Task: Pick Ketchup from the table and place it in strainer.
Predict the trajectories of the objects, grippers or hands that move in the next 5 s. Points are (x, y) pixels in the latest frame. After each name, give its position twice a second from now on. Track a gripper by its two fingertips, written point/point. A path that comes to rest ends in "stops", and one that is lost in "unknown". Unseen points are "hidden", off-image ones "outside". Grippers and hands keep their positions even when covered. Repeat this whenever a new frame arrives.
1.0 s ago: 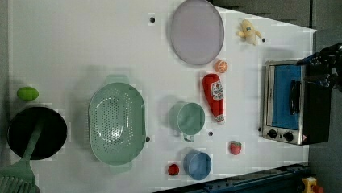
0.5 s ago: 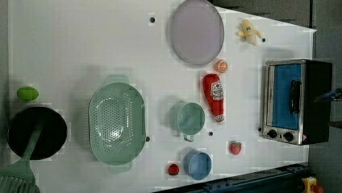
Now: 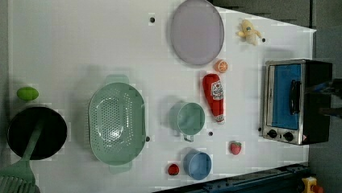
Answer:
red plush ketchup bottle: (214, 96) (214, 96) (214, 96) (214, 96) (214, 96) (214, 96) (227, 93) (272, 89) (245, 94) (214, 100) (169, 108)
black robot gripper: (306, 91)/(320, 111) (269, 94)/(283, 104) (235, 97)/(248, 98) (221, 101)/(235, 101) (207, 105)/(222, 105) (207, 103)/(217, 104) (221, 100)/(231, 101) (262, 97)/(273, 98) (234, 103)/(245, 104) (204, 111)/(214, 111) (158, 120)/(169, 121)

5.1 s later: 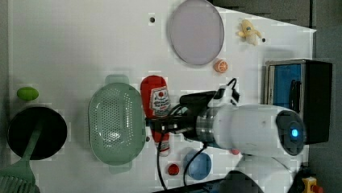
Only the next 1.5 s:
red plush ketchup bottle: (157, 110) (131, 111) (121, 117) (116, 118)
black robot gripper: (146, 123)/(157, 124) (119, 119)/(130, 120) (118, 115)/(130, 116) (144, 105)/(158, 106)

